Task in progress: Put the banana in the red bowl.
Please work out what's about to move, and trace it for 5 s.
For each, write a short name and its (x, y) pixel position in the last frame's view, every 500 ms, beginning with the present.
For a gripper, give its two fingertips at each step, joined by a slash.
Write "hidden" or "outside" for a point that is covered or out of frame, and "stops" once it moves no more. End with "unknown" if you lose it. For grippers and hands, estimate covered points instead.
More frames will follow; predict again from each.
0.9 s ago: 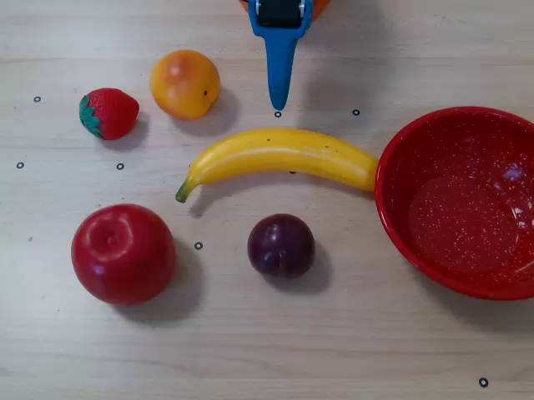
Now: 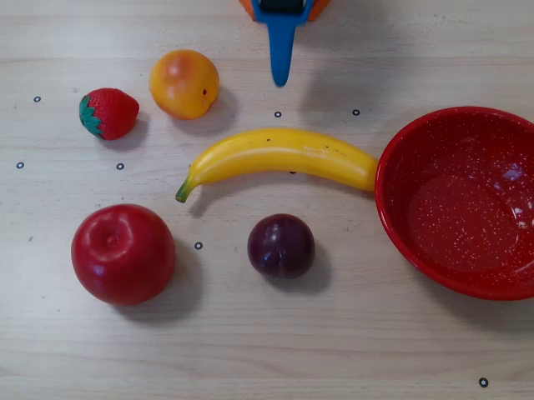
yellow banana: (282, 156) (282, 156) (282, 156) (282, 156) (282, 156) (282, 156) (282, 158) (282, 158) (282, 158) (283, 154) (284, 134)
blue robot gripper: (280, 84)/(280, 78) (293, 74)/(293, 60) (295, 105)/(294, 53) (294, 140)/(292, 60) (293, 169)/(289, 84) (292, 198)/(287, 107) (293, 216)/(287, 122) (294, 218)/(287, 125) (288, 196)/(287, 127) (287, 183)/(286, 129) (286, 159)/(286, 113)

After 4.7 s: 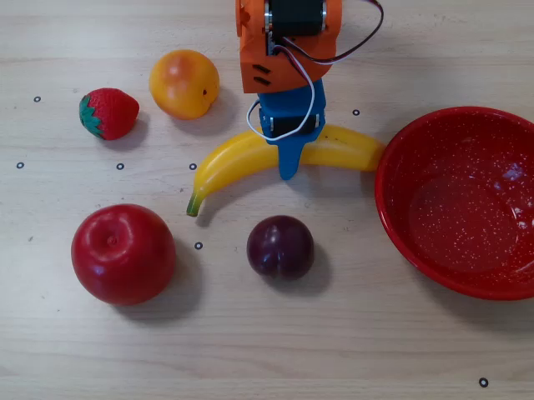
yellow banana: (284, 152) (285, 121) (286, 96) (314, 92) (389, 111) (472, 141) (484, 152) (484, 165) (487, 179) (488, 184) (487, 184)
blue robot gripper: (286, 177)/(286, 129) (286, 146)/(286, 103) (285, 122)/(285, 79) (314, 121)/(309, 72) (396, 142)/(376, 92) (492, 170)/(451, 127) (503, 183)/(458, 144) (464, 160)/(433, 132) (416, 130)/(404, 116) (352, 117)/(349, 109) (301, 116)/(301, 108)

